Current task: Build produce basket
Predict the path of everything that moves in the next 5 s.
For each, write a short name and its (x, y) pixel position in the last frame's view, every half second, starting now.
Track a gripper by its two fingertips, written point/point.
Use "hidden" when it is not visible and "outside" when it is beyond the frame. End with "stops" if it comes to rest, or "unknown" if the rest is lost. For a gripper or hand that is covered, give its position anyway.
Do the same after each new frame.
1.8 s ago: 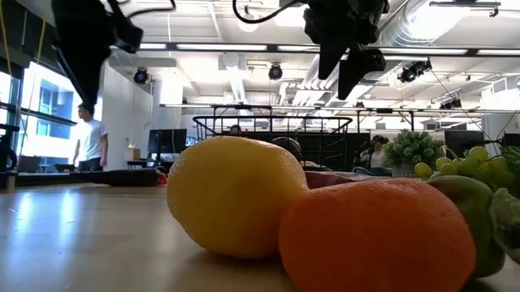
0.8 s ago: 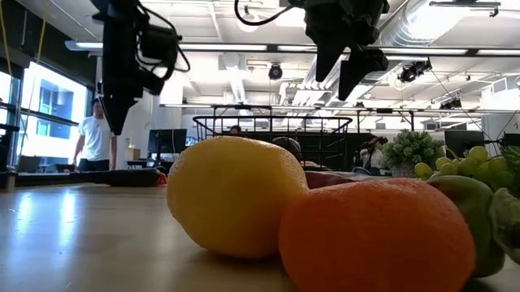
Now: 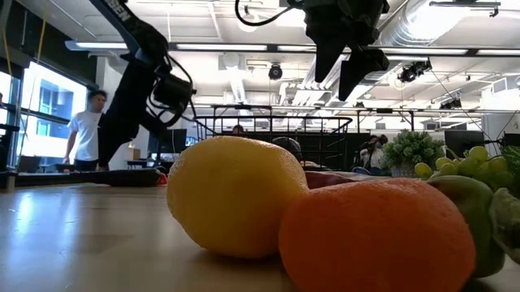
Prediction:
dark slender eggplant: (121, 177) (121, 177) (121, 175) (120, 162) (126, 129) (150, 92) (189, 60) (212, 57) (225, 86) (233, 111) (236, 131)
robot's left gripper: (103, 160)/(100, 165) (94, 172)/(92, 176) (93, 178)/(92, 179) (99, 167)/(98, 168) (110, 137)/(110, 136) (139, 101)/(140, 99) (194, 66)/(195, 62) (218, 65)/(220, 62) (232, 98)/(234, 96) (230, 125)/(233, 123) (225, 130)/(234, 123)
robot's right gripper: (320, 83)/(340, 98) (320, 83)/(340, 98) (320, 83)/(340, 98) (320, 83)/(340, 98) (319, 83)/(340, 99) (316, 87)/(337, 98) (313, 95)/(333, 100) (316, 105)/(335, 107) (321, 109)/(338, 109) (323, 111)/(340, 110) (325, 112)/(341, 110)

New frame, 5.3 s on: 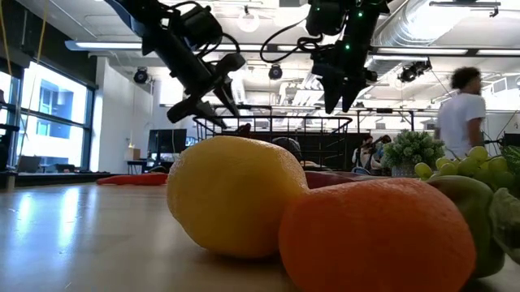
robot's left gripper: (227, 127)/(238, 118) (226, 106)/(235, 100) (217, 84)/(223, 78) (214, 77)/(219, 71) (214, 77)/(219, 71) (214, 77)/(219, 71) (207, 79)/(211, 73) (210, 73)/(214, 64) stops
robot's right gripper: (329, 113)/(343, 111) (331, 91)/(347, 97) (345, 73)/(364, 88) (394, 65)/(413, 79) (444, 61)/(454, 72) outside outside outside outside outside outside

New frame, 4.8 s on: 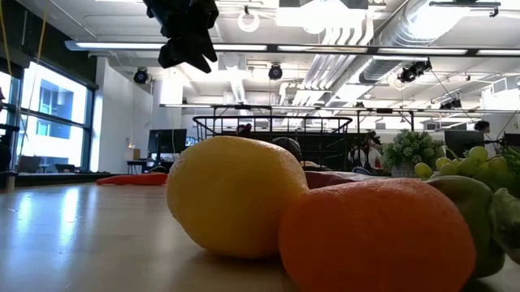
round yellow fruit: hidden hidden (518, 130) (370, 110) (300, 106) (283, 112) (265, 119) (253, 133) (243, 148) stops
robot's left gripper: (210, 71)/(214, 62) (210, 68)/(214, 58) (205, 63)/(207, 55) (203, 69)/(205, 62) (201, 70)/(205, 62) (200, 70)/(205, 62) (196, 74)/(205, 60) (190, 76)/(201, 61) (191, 72)/(201, 57) (189, 62)/(198, 43) (180, 43)/(181, 17)
robot's right gripper: outside outside outside (344, 111)/(356, 118) (274, 97)/(281, 104) (257, 97)/(262, 101) (261, 120)/(266, 124) (258, 124)/(262, 128) (257, 123)/(266, 131) (260, 120)/(270, 130) (266, 85)/(278, 98)

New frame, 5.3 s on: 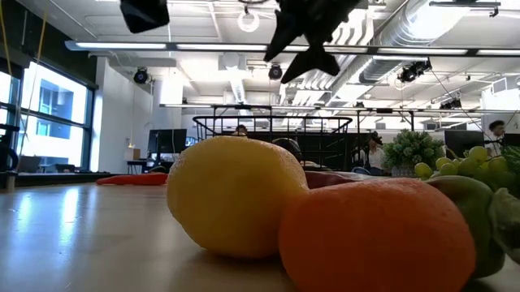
green cucumber: hidden hidden hidden hidden hidden hidden hidden (10, 108) (68, 61) (149, 66) (207, 75)
robot's left gripper: (162, 23)/outside (83, 2)/outside outside outside outside outside outside outside (117, 74)/(122, 61) (185, 68)/(190, 59) (226, 76)/(233, 69)
robot's right gripper: (267, 62)/(281, 81) (276, 44)/(295, 67) (286, 40)/(306, 65) (293, 40)/(309, 66) (297, 43)/(312, 68) (297, 44)/(313, 68) (298, 44)/(313, 68) (298, 43)/(314, 68) (297, 44)/(314, 69) (324, 76)/(343, 88) (316, 92)/(335, 98)

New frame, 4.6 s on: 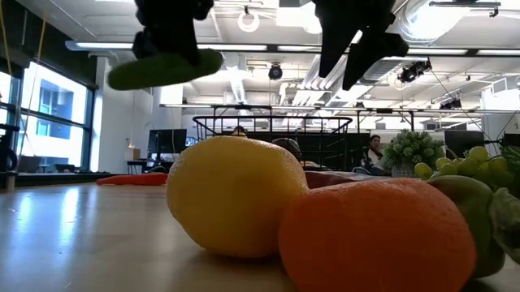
green cucumber: (165, 70) (218, 76) (221, 90) (223, 122) (223, 126) (226, 143) stops
robot's left gripper: (191, 74)/(196, 67) (230, 76)/(237, 69) (228, 88)/(235, 83) (230, 117)/(238, 113) (229, 122)/(240, 116) (224, 124)/(240, 114) (225, 103)/(237, 93) (204, 81)/(214, 70) (185, 66)/(192, 53) (183, 60)/(186, 46) (183, 59)/(186, 44)
robot's right gripper: (323, 78)/(343, 89) (314, 95)/(333, 100) (304, 99)/(320, 104) (309, 106)/(323, 109) (310, 107)/(322, 109) (310, 107)/(322, 109) (308, 106)/(322, 110) (291, 87)/(308, 100) (288, 33)/(307, 63) outside/(337, 39) outside/(341, 35)

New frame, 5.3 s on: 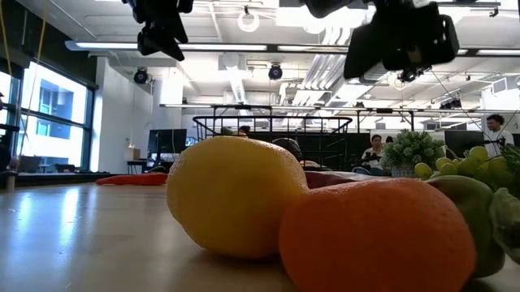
purple eggplant with green cap: (418, 216) (418, 216) (418, 216) (420, 213) (422, 207) (327, 132) (271, 84) (253, 72) (247, 77) (239, 92) (237, 114)
robot's left gripper: (183, 59)/(185, 44) (183, 60)/(186, 45) (182, 62)/(186, 49) (182, 62)/(186, 49) (183, 62)/(186, 49) (182, 63)/(186, 53) (180, 69)/(185, 61) (176, 74)/(184, 67) (172, 78)/(182, 71) stops
robot's right gripper: (309, 9)/(346, 73) (322, 109)/(363, 157) (314, 169)/(363, 215) (344, 196)/(380, 223) (372, 217)/(383, 222) (298, 128)/(306, 135) (258, 80)/(263, 85) (248, 69)/(250, 73) (255, 81)/(256, 82) (242, 97)/(242, 96) (235, 116)/(235, 113)

